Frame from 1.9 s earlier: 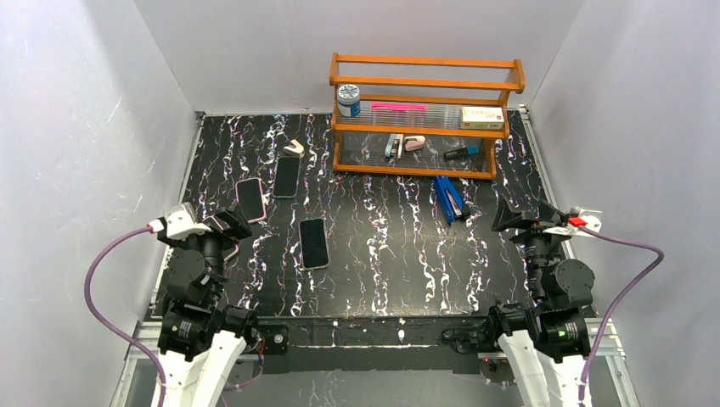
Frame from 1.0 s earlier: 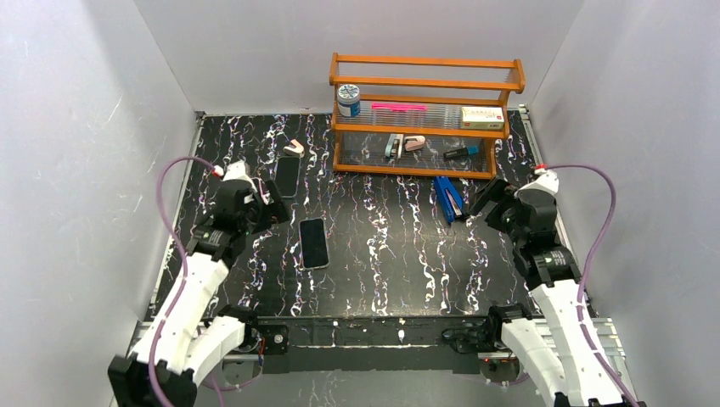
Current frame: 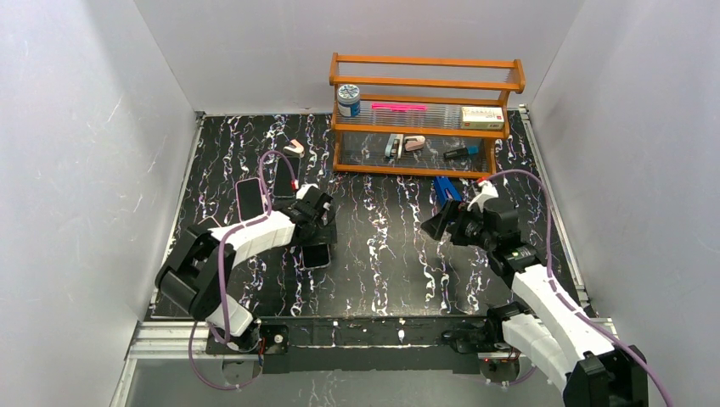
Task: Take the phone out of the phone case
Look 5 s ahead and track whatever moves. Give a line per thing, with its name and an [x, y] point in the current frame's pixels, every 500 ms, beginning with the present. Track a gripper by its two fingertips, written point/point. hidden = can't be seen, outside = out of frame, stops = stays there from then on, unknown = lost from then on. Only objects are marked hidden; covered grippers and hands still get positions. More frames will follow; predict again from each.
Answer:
black smartphone: [314, 243] [314, 243] [329, 241] [341, 241] [345, 242] [362, 214] [364, 205] [361, 202] [359, 203] [347, 192] [343, 190]
clear phone case with white ring: [314, 243] [314, 243] [329, 241] [341, 241] [345, 242] [362, 214] [364, 205] [361, 202] [359, 203] [347, 192] [343, 190]
left gripper: [334, 241]/[332, 209] [333, 240]/[335, 211] [340, 236]/[336, 210] [352, 232]/[333, 205] [353, 232]/[329, 202] [346, 213]/[315, 192] [354, 204]/[336, 197] [360, 199]/[351, 201] [360, 195]/[353, 198] [344, 183]/[339, 190] [341, 180]/[334, 188]
right gripper: [422, 226]/[449, 201] [393, 242]/[414, 214] [370, 249]/[393, 221] [356, 255]/[376, 224] [346, 258]/[359, 241] [368, 230]/[376, 228] [376, 220]/[382, 223] [374, 217]/[381, 221] [372, 218]/[379, 221] [360, 227]/[371, 217] [354, 226]/[367, 216]

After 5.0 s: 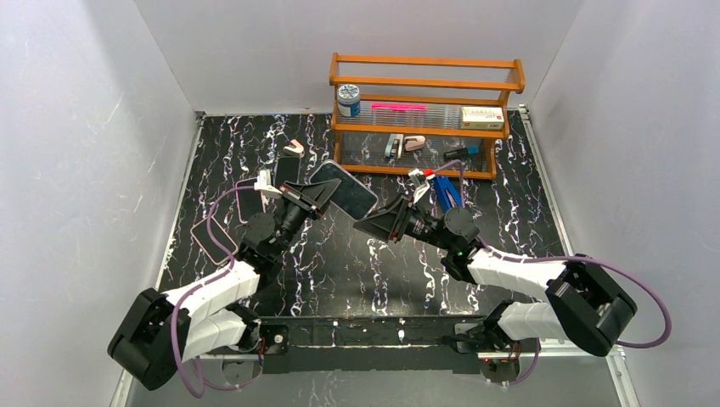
black smartphone: [343, 190] [341, 191] [338, 191] [337, 195] [338, 201] [338, 206] [338, 211] [336, 211] [336, 211] [339, 210] [342, 208]
clear phone case with white ring: [343, 190] [341, 191] [338, 191] [337, 195] [338, 201] [338, 206] [338, 211] [336, 211] [336, 211] [339, 210] [342, 208]
left gripper: [341, 180]/[334, 188] [338, 181]/[332, 189] [335, 181]/[329, 188] [335, 186]/[329, 192] [340, 192]/[333, 195] [341, 197]/[334, 200] [342, 201]/[335, 203] [341, 201]/[334, 203] [340, 201]/[333, 203] [344, 199]/[337, 202] [347, 197]/[341, 201]
right gripper: [353, 226]/[367, 216] [352, 225]/[366, 216] [352, 224]/[364, 214] [359, 226]/[368, 211] [364, 243]/[370, 219] [361, 244]/[366, 224] [357, 245]/[361, 228] [357, 242]/[359, 229] [357, 239]/[358, 229] [359, 235]/[359, 223] [361, 232]/[361, 217]

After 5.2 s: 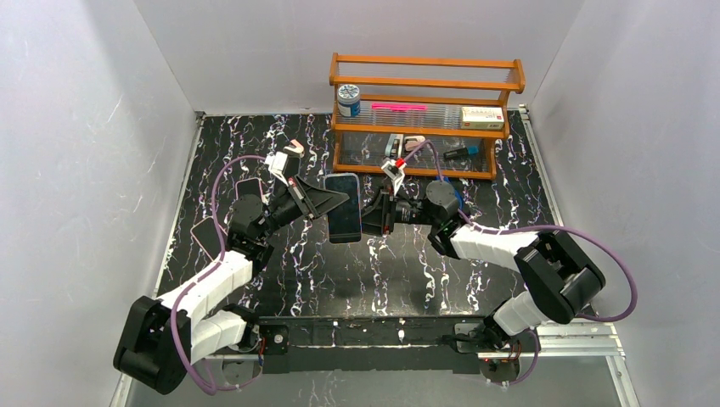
black smartphone: [343, 208] [353, 206] [364, 205] [375, 212] [384, 219] [380, 216] [379, 223] [369, 232] [345, 216] [353, 214] [361, 211]
clear phone case with white ring: [343, 208] [353, 206] [364, 205] [375, 212] [385, 219] [384, 216] [388, 215] [397, 205] [403, 209] [403, 212] [404, 216]
left gripper: [349, 197]/[342, 200] [355, 200]/[343, 190] [362, 203]/[344, 179] [374, 219]/[356, 194] [383, 230]/[365, 208] [388, 222]/[371, 210] [389, 219]/[378, 211] [376, 225]/[368, 222] [353, 209]/[343, 206] [364, 210]/[353, 207] [375, 210]/[363, 208]
right gripper: [362, 230]/[361, 215] [368, 228]/[369, 216] [375, 226]/[378, 217] [382, 232]/[387, 222] [389, 237]/[395, 226] [394, 237]/[398, 226] [399, 233]/[404, 221] [404, 225]/[410, 212] [399, 224]/[409, 216] [407, 226]/[413, 207] [415, 227]/[417, 197]

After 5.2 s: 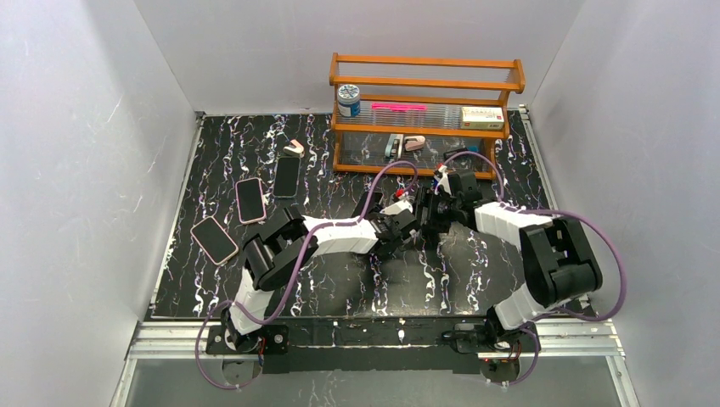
dark smartphone in clear case: [287, 177] [287, 177] [287, 177] [287, 177] [287, 177] [287, 177] [287, 177] [289, 187] [292, 200] [305, 216] [325, 231]
left gripper: [379, 210]/[367, 208] [377, 202]/[364, 197] [374, 207]/[370, 191] [379, 210]/[378, 184] [368, 202]/[366, 169] [324, 173]/[322, 144] [309, 166]/[300, 151] [306, 179]/[300, 161] [303, 193]/[300, 168] [314, 209]/[305, 182] [333, 221]/[312, 196]
right gripper: [419, 228]/[419, 193] [417, 228]/[427, 193] [414, 223]/[436, 195] [414, 220]/[440, 196] [415, 219]/[441, 196] [417, 220]/[444, 199] [417, 221]/[446, 201] [414, 224]/[442, 203] [411, 228]/[438, 205] [390, 238]/[416, 213] [360, 251]/[381, 225]

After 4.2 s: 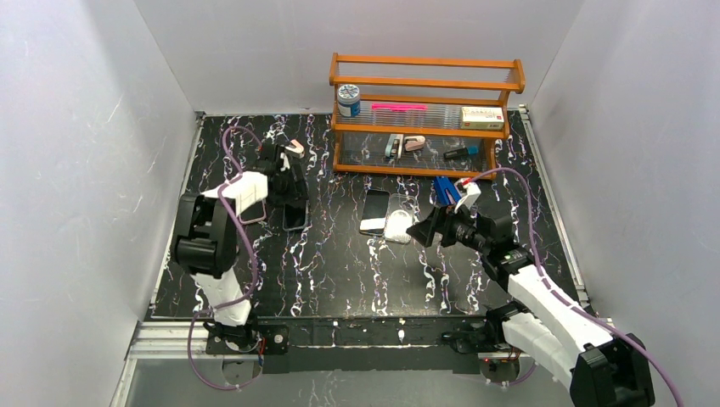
dark smartphone in clear case: [295, 208] [315, 223] [334, 238] [347, 235] [358, 225] [369, 216] [365, 221] [361, 219] [355, 210] [352, 204] [349, 202]
left gripper: [304, 202]/[302, 174] [323, 215]/[308, 188] [341, 227]/[315, 203] [350, 226]/[318, 202] [355, 221]/[321, 197] [361, 216]/[324, 192] [365, 214]/[345, 205] [364, 211]/[356, 212] [357, 203]/[350, 206] [352, 197]/[346, 202] [349, 195]/[342, 200]
right gripper: [406, 230]/[435, 207] [376, 244]/[400, 219] [346, 258]/[364, 230] [351, 252]/[365, 232] [365, 240]/[375, 232] [379, 229]/[385, 232] [377, 231]/[383, 235] [376, 231]/[382, 229] [369, 237]/[377, 228] [362, 241]/[372, 231] [360, 237]/[372, 228]

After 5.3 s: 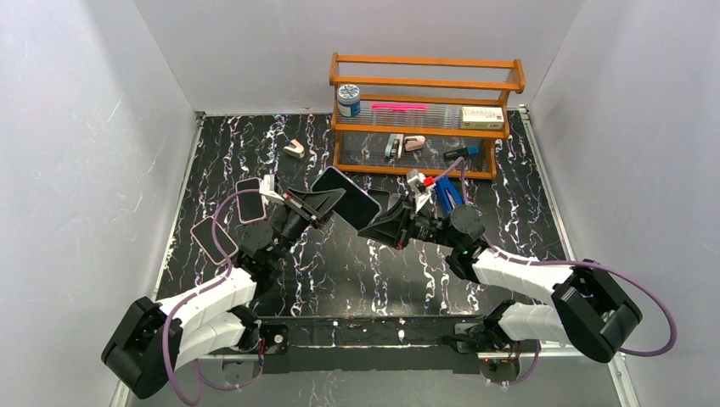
dark smartphone in clear case: [345, 198] [347, 203] [340, 201] [347, 210] [350, 215] stops
left gripper: [344, 191]/[339, 197] [347, 197]/[340, 201] [342, 195]/[336, 199] [352, 206]/[345, 207] [355, 211]/[347, 212] stops
right gripper: [358, 234]/[370, 224] [359, 239]/[369, 229] [375, 244]/[378, 224] [373, 250]/[372, 229] [368, 250]/[371, 233] [368, 248]/[370, 236] [367, 253]/[370, 237] stops

